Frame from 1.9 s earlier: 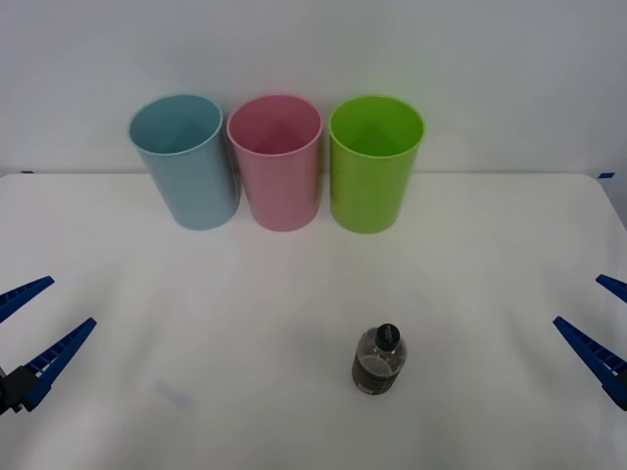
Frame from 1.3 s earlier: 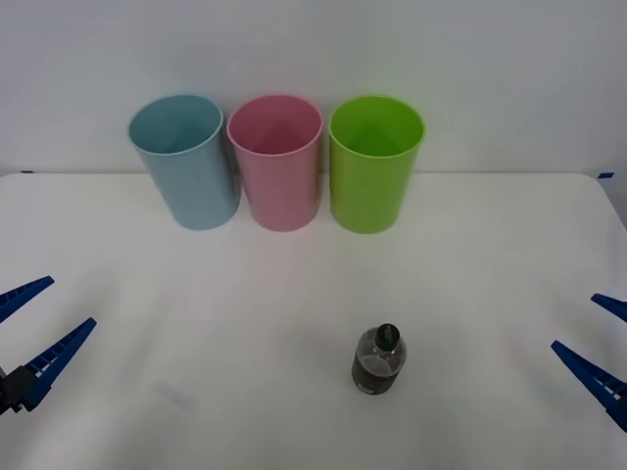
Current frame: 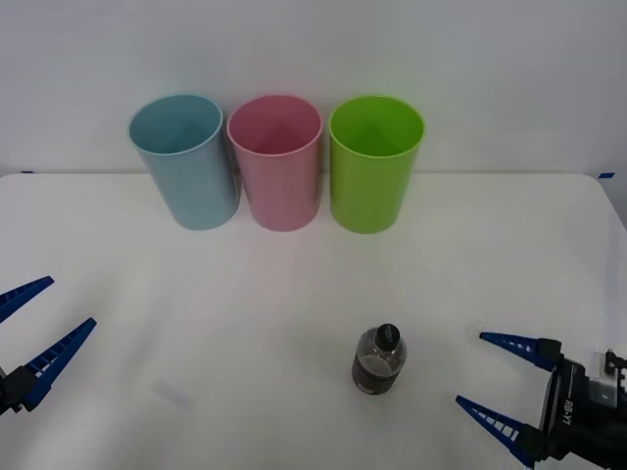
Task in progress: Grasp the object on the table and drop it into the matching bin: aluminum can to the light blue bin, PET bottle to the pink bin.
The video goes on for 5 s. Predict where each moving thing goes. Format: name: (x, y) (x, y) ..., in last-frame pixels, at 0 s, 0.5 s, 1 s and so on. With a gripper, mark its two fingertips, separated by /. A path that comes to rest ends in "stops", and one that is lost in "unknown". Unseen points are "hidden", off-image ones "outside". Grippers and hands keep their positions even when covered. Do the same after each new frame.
PET bottle with black cap: (378, 359) (378, 359) (378, 359) (378, 359) (378, 359) (379, 358) (385, 351) (418, 317) (448, 259) (438, 188) (390, 126)
robot's right gripper: (461, 396)/(482, 338) (418, 390)/(439, 333) (389, 392)/(411, 334) (366, 389)/(389, 331) (358, 386)/(381, 328) (364, 366)/(374, 342) (369, 353)/(374, 343) (400, 323)/(406, 313) (440, 260)/(447, 252) (420, 181)/(428, 174) (370, 126)/(378, 120)

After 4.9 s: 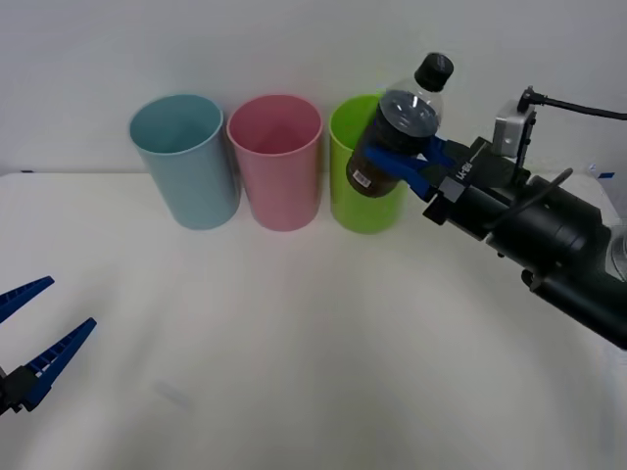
PET bottle with black cap: (396, 132) (352, 87) (311, 63) (290, 62) (274, 72) (273, 114) (273, 156) (272, 174) stops
robot's right gripper: (375, 133)/(383, 127) (332, 86)/(341, 82) (293, 62)/(302, 59) (266, 57)/(276, 55) (258, 61)/(275, 57) (239, 68)/(293, 54) (260, 81)/(313, 61) (306, 117)/(356, 88) (370, 188)/(416, 149) (432, 265)/(474, 218) (469, 329)/(512, 277)

